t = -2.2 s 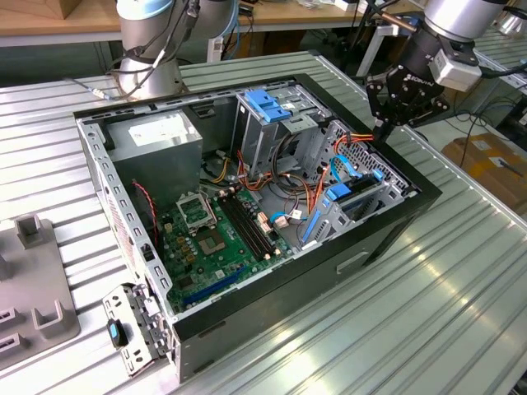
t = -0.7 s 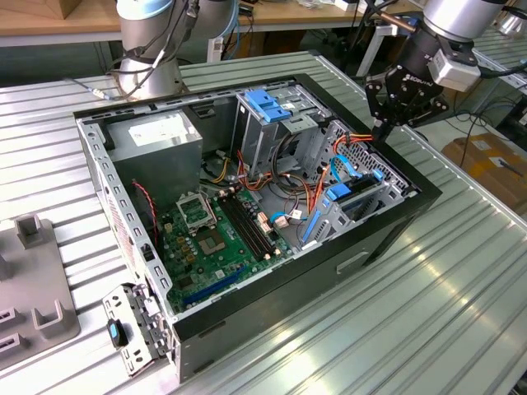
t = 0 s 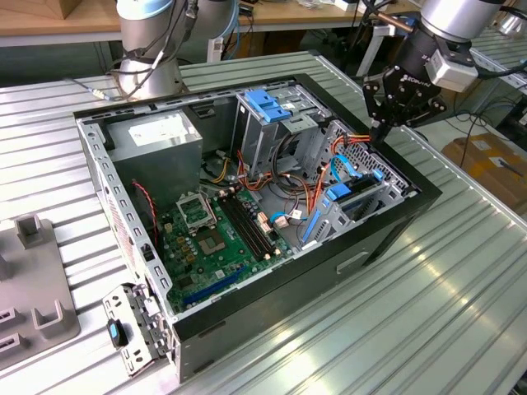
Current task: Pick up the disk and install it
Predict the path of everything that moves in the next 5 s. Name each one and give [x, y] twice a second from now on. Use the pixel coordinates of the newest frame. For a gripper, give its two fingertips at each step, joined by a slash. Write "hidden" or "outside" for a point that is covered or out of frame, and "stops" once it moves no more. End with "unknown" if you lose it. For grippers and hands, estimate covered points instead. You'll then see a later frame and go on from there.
black SATA power connector with coloured wires: [373, 141] [369, 142] [366, 144] stops
black two-finger gripper: [371, 140]/[375, 143] [367, 142]/[371, 145] [364, 143]/[368, 147] [361, 145]/[365, 148] stops

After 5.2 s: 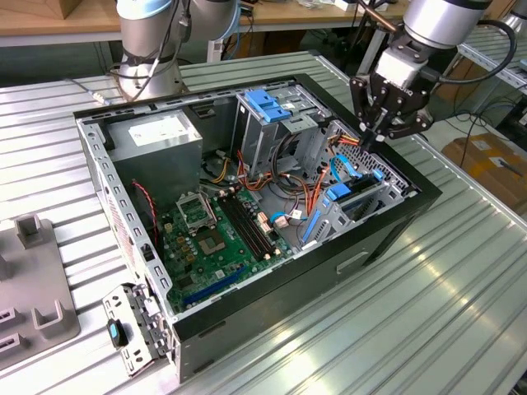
black SATA power connector with coloured wires: [363, 147] [365, 150] [366, 153] [366, 156] [365, 159] [364, 162] [363, 165] [363, 167] stops
black two-finger gripper: [360, 147]/[365, 151] [361, 150]/[366, 153] [363, 153]/[368, 156] [362, 156]/[367, 159] [362, 159]/[367, 163] [361, 162]/[366, 166] [360, 166]/[365, 169] [359, 168]/[364, 171] stops

